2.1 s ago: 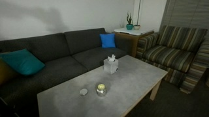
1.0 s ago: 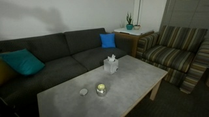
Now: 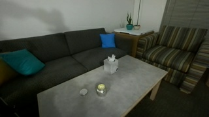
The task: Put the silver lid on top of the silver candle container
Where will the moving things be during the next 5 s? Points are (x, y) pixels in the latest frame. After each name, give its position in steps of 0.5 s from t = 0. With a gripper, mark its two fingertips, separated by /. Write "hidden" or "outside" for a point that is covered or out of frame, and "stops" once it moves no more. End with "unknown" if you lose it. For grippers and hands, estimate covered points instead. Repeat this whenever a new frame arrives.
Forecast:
gripper: outside (53, 3)/(42, 5) (60, 8)/(48, 8) (74, 30)/(62, 25) (76, 32)/(65, 27) (77, 44)/(68, 40) (78, 60)/(70, 54) (80, 60)/(73, 55) (85, 77)/(78, 71) (86, 84)/(80, 77) (84, 83)/(79, 78)

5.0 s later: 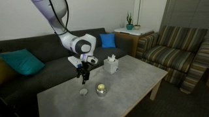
gripper: (84, 83)/(79, 78) (83, 88)/(78, 82) (84, 91)/(79, 85) (86, 95)/(81, 88) (85, 97)/(80, 91) (85, 98)/(81, 93) (85, 97)/(81, 93) (85, 96)/(81, 92) (85, 95)/(81, 92) (85, 95)/(81, 92) (89, 95)/(85, 92)

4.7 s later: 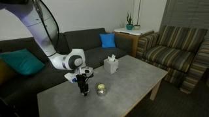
round silver lid: (85, 92) (89, 92) (86, 90) (90, 87) (93, 85) (93, 85) (96, 85) (100, 83) (100, 84) (100, 85) (101, 87)
gripper: (86, 95)/(82, 92) (91, 95)/(87, 92) (87, 93)/(83, 90) (90, 91)/(86, 87) (93, 88)/(90, 84) (93, 88)/(89, 84) (98, 88)/(93, 84) (103, 85)/(98, 81) (103, 87)/(98, 82) (101, 88)/(96, 84) (102, 91)/(98, 86)

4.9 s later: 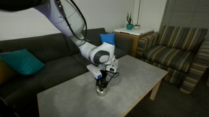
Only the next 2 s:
gripper: (102, 90)/(98, 86) (102, 90)/(98, 85) (102, 91)/(97, 84) (97, 92)/(93, 85) (93, 91)/(91, 84)

